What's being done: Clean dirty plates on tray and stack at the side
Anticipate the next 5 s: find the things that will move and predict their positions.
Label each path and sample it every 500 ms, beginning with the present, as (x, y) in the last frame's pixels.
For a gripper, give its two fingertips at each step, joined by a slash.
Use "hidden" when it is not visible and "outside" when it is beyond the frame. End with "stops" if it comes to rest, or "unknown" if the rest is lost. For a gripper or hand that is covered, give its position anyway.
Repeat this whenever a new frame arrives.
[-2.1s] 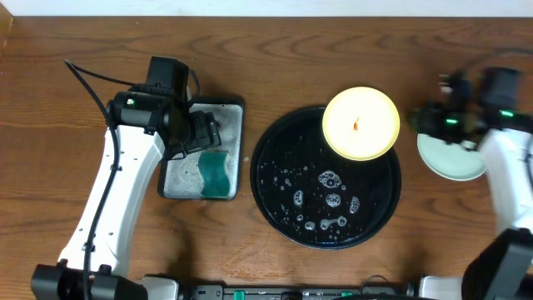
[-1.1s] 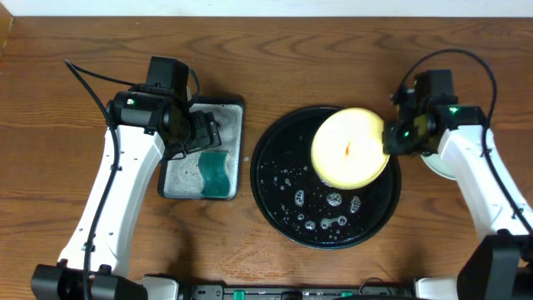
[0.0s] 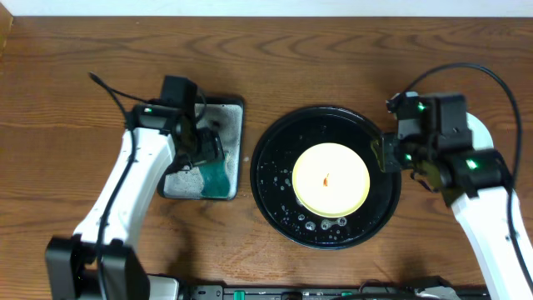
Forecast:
green sponge: (214, 174) (214, 174) (214, 174) (214, 174) (247, 169) (279, 164) (311, 165) (329, 184) (306, 176) (336, 179) (319, 188)
robot's left gripper: (187, 164)/(219, 155) (208, 179)/(227, 175) (200, 178)/(227, 170) (204, 174)/(224, 169) (211, 173)/(213, 172) (259, 143)/(262, 143) (320, 161)/(322, 161) (327, 186)/(329, 187) (301, 173)/(303, 173) (340, 180)/(342, 180) (317, 191)/(319, 191)
robot's right gripper: (374, 144)/(388, 142) (373, 158)/(387, 156) (372, 164)/(383, 163) (371, 171)/(382, 170) (371, 173)/(380, 173) (362, 181)/(369, 182) (364, 182)/(364, 182) stops

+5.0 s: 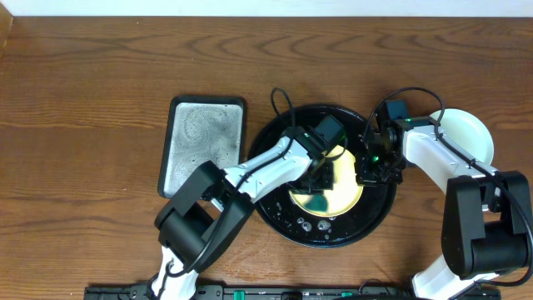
yellow plate: (326, 178) (327, 177) (328, 175) (330, 170) (332, 158) (336, 154) (340, 156) stops
green sponge: (319, 188) (272, 169) (225, 150) (197, 143) (197, 156) (197, 163) stops
robot's left gripper: (317, 191)/(319, 191) (285, 158)/(287, 158) (237, 128)/(240, 127) (184, 149)/(195, 145) (181, 153)/(208, 143) stops
robot's right gripper: (361, 183)/(361, 183) (358, 182)/(358, 182) (367, 171)/(367, 171) (365, 159)/(365, 159) (368, 150)/(368, 150) stops

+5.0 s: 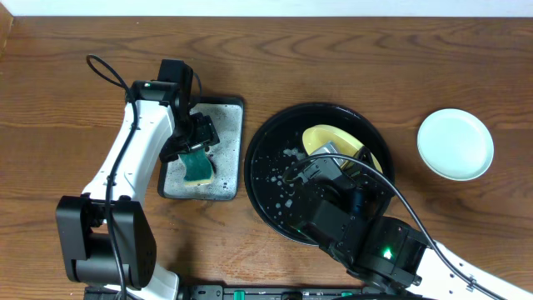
yellow plate: (342, 155) (339, 152) (373, 140) (449, 138) (456, 143) stops
robot's right gripper: (364, 150)/(364, 150) (364, 150)/(364, 150) (418, 140)/(418, 140) (496, 159)/(496, 159) (471, 118)/(497, 141) (372, 152)/(409, 137) (359, 171)/(395, 159) (386, 173)/(435, 161) (382, 176)/(427, 169) stops

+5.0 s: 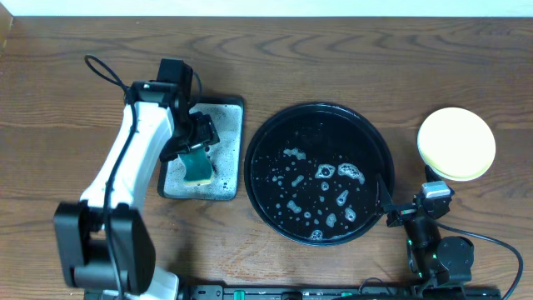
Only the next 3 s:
robot's left gripper: (179, 152)/(212, 140) (154, 129)/(194, 119) (138, 169)/(176, 163) (142, 165)/(177, 162) (148, 168)/(182, 164) stops

